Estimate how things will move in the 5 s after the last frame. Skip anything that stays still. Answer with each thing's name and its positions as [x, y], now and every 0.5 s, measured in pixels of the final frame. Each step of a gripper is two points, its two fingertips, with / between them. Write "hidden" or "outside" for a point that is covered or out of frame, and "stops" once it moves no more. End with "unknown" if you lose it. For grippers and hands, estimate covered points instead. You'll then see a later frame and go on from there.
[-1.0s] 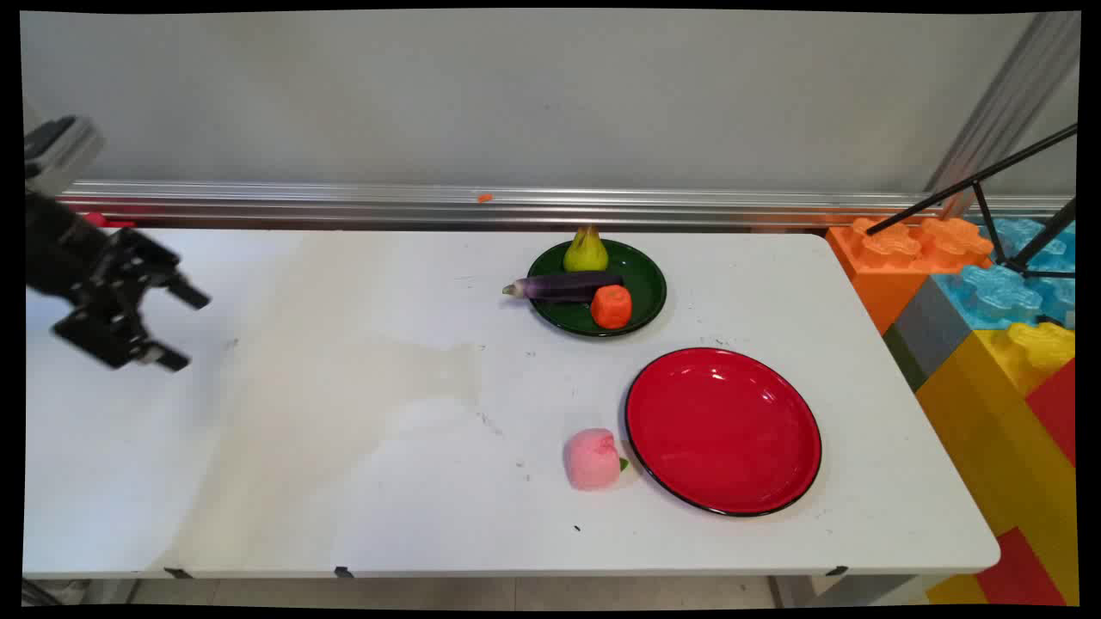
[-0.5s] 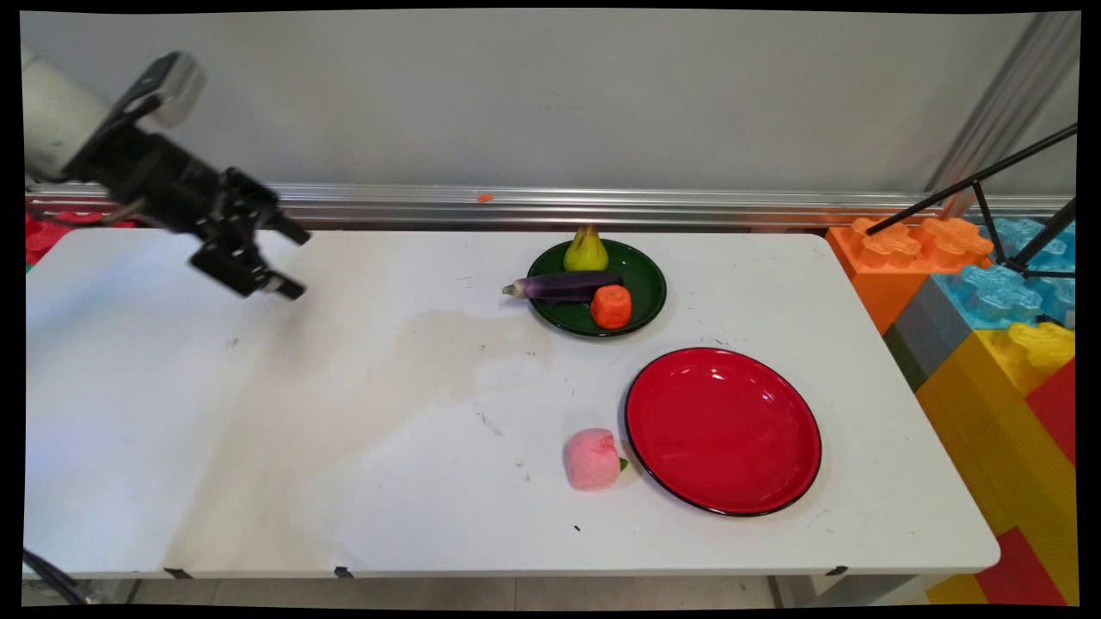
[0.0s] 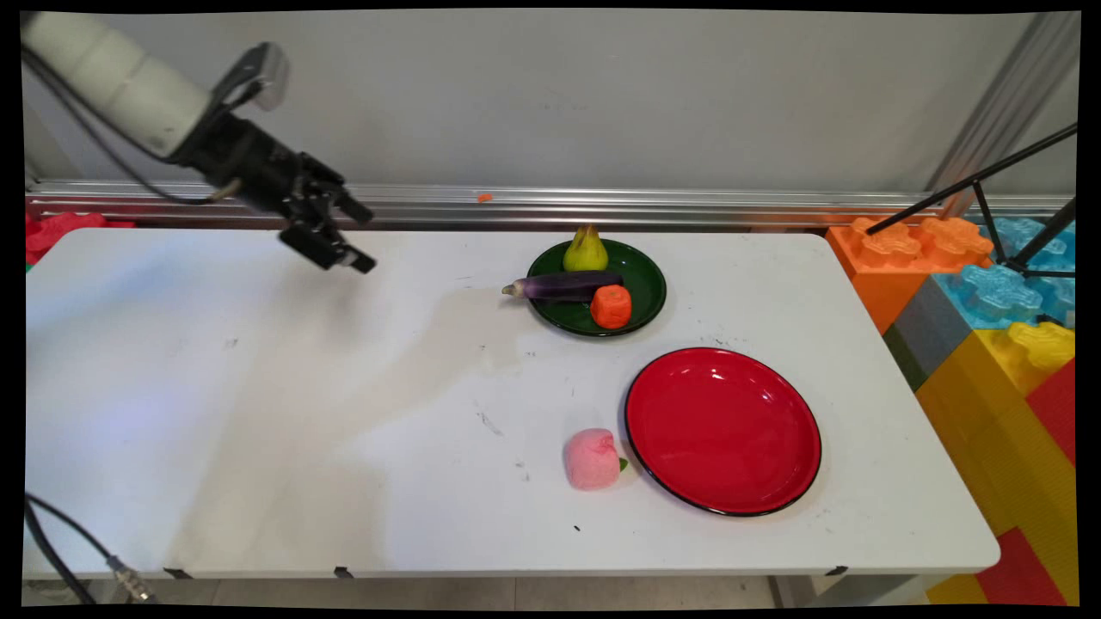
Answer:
purple eggplant: [566, 285] [566, 285] [566, 285] [566, 285] [566, 285] [566, 285] [566, 286] [570, 282] [578, 258] [582, 238] [578, 251]
black robot gripper: [373, 267]/[370, 218] [446, 262]/[439, 218] [506, 273]/[495, 233] [537, 289]/[527, 250] [555, 301]/[546, 262] [560, 304]/[553, 268] [563, 302]/[558, 273] [565, 292]/[562, 272] [572, 267]/[569, 248] [574, 247]/[571, 228] [565, 258]/[566, 239]

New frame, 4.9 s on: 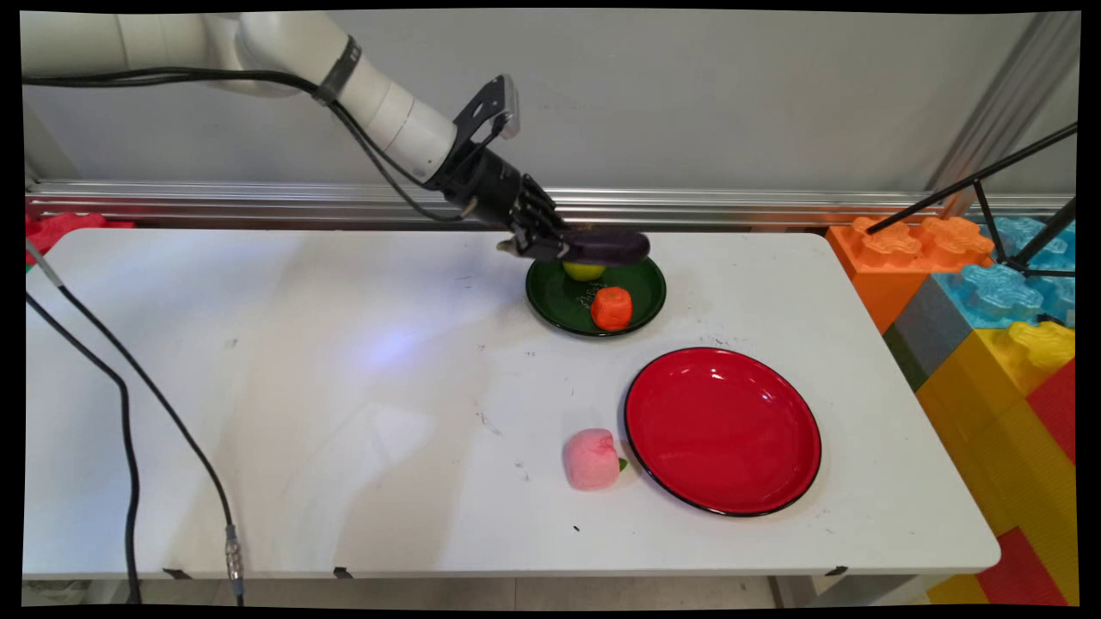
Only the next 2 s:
purple eggplant: [580, 246] [564, 286] [552, 313] [547, 332] [542, 349]
black robot gripper: [568, 253]/[568, 234] [548, 289]/[553, 270] [530, 315]/[540, 294] [524, 334]/[535, 313] [520, 351]/[530, 330]

